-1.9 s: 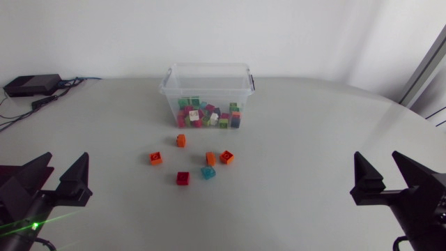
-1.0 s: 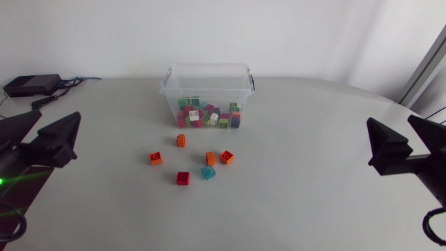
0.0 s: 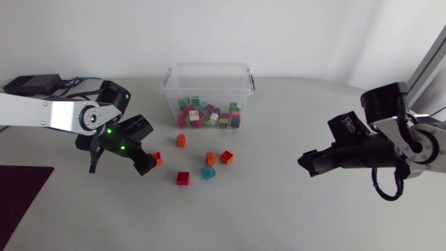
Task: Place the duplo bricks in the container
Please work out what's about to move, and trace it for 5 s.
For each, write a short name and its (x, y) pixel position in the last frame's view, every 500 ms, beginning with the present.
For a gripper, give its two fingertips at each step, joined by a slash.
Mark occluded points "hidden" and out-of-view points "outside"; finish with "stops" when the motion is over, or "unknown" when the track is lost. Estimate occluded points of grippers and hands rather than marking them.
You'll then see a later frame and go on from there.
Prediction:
orange duplo brick: (155, 158) (155, 158) (156, 159) (160, 144) (170, 96) (178, 66) (182, 67) (190, 82) (204, 107) (210, 109) (210, 109)
orange duplo brick: (226, 158) (226, 158) (226, 158) (226, 158) hidden hidden (230, 154) (234, 132) (235, 94) (231, 70) (225, 75)
robot's left gripper: (141, 151)/(156, 170) (149, 149)/(156, 167) (153, 159)/(157, 169) (157, 148)/(160, 155) (170, 101)/(175, 107) (174, 70)/(181, 74) (181, 78)/(188, 81) (178, 65)/(190, 69) (159, 68)/(177, 84) (165, 124)/(174, 145) (172, 131)/(180, 151)
robot's right gripper: (296, 165)/(321, 157) (285, 173)/(304, 153) (276, 178)/(293, 156) (252, 173)/(268, 154) (229, 172)/(243, 156) (223, 168)/(236, 156) (224, 163)/(230, 157) (233, 135)/(239, 129) (231, 94)/(239, 89) (226, 71)/(235, 67) (221, 76)/(229, 73)

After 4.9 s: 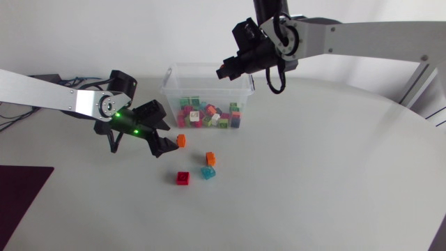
orange duplo brick: (226, 70) (221, 95) (216, 111) (214, 113) (214, 113) (214, 113) (214, 113) (214, 113) (214, 113) hidden hidden
orange duplo brick: (181, 140) (181, 140) (181, 140) (181, 140) (183, 143) (183, 147) (182, 151) (176, 132) (170, 106) (169, 91) (168, 75)
robot's left gripper: (170, 131)/(179, 151) (173, 131)/(181, 151) (173, 126)/(181, 146) (178, 136)/(183, 156) (184, 141)/(187, 158) (182, 148)/(183, 163) (184, 149)/(184, 158) (177, 138)/(178, 145) (169, 101)/(172, 108) (170, 75)/(176, 81) (166, 70)/(172, 75)
robot's right gripper: (223, 75)/(231, 72) (219, 65)/(227, 62) (219, 81)/(242, 71) (239, 124)/(260, 109) (241, 138)/(262, 122) (238, 146)/(258, 128) (235, 150)/(255, 131) (227, 163)/(246, 145) (202, 158)/(225, 145) (201, 160)/(223, 151) (204, 164)/(219, 158)

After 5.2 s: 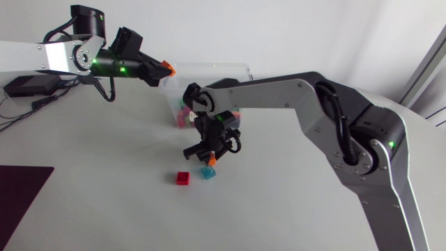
orange duplo brick: (167, 69) (173, 68) (180, 88) (181, 115) stops
orange duplo brick: (211, 160) (217, 155) (229, 132) (234, 99) (233, 76) hidden hidden hidden (225, 113) hidden hidden
red duplo brick: (183, 178) (183, 178) (183, 178) (183, 178) (183, 178) (183, 178) (183, 178) (182, 163) (177, 126) (178, 100) (181, 82)
robot's left gripper: (167, 69)/(172, 74) (173, 70)/(179, 74) (178, 73)/(189, 81) (162, 84)/(176, 105) (182, 145)/(181, 173) (187, 170)/(181, 197) (187, 177)/(184, 191) (185, 174)/(184, 184) (180, 130)/(181, 140) (178, 83)/(182, 91) (183, 71)/(188, 77)
robot's right gripper: (207, 166)/(217, 161) (216, 164)/(223, 161) (228, 137)/(235, 134) (229, 103)/(237, 101) (229, 77)/(237, 75) (228, 60)/(236, 59) (224, 62)/(232, 61) (222, 74)/(229, 72) (217, 78)/(235, 74) (222, 82)/(248, 75) (217, 123)/(242, 112)

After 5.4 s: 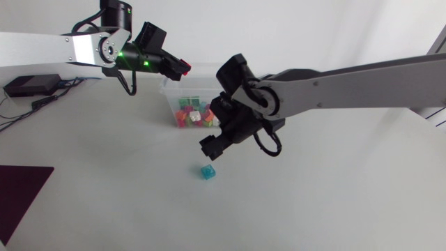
red duplo brick: (184, 67) (188, 110) stops
translucent blue duplo brick: (208, 172) (208, 172) (208, 172) hidden hidden hidden hidden hidden hidden (205, 101) (211, 101)
robot's left gripper: (185, 67)/(191, 71) (185, 62)/(196, 68) (161, 45)/(183, 54) (134, 39)/(159, 49) (115, 50)/(144, 62) (102, 74)/(134, 87) (92, 105)/(126, 119) (74, 120)/(111, 128) (59, 127)/(97, 133) (48, 131)/(89, 136) (42, 134)/(84, 139)
robot's right gripper: (206, 155)/(229, 140) (205, 177)/(226, 160) (200, 179)/(220, 164) (203, 180)/(215, 171) (209, 166)/(216, 160) (216, 118)/(225, 114) (216, 82)/(225, 79) (214, 73)/(222, 71) (215, 84)/(231, 79) (234, 44)/(265, 35) (284, 64)/(322, 53)

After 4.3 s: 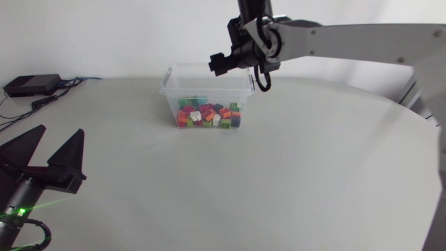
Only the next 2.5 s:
translucent blue duplo brick: (202, 100) (209, 101) stops
robot's left gripper: (48, 128)/(89, 134) (42, 134)/(84, 139) (42, 135)/(84, 140) (45, 140)/(86, 144) (49, 146)/(89, 148) (56, 153)/(95, 156)
robot's right gripper: (217, 67)/(242, 60) (267, 58)/(301, 48) (303, 83)/(345, 72) (343, 101)/(392, 91) (355, 128)/(403, 121) (350, 151)/(391, 149)

